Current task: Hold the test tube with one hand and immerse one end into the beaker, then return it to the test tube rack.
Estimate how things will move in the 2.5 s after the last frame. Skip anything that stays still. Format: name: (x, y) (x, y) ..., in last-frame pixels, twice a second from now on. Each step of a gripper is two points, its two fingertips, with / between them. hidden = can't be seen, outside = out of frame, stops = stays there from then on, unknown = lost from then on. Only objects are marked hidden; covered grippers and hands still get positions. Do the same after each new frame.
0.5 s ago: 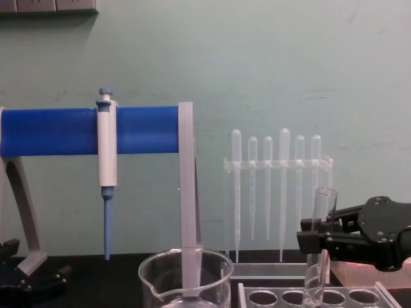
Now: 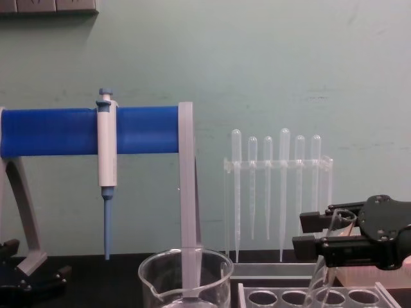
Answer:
robot's right gripper: (300, 250)/(306, 226) (313, 172)/(334, 144) (372, 145)/(410, 128) (397, 193)/outside (397, 207)/outside (397, 205)/outside

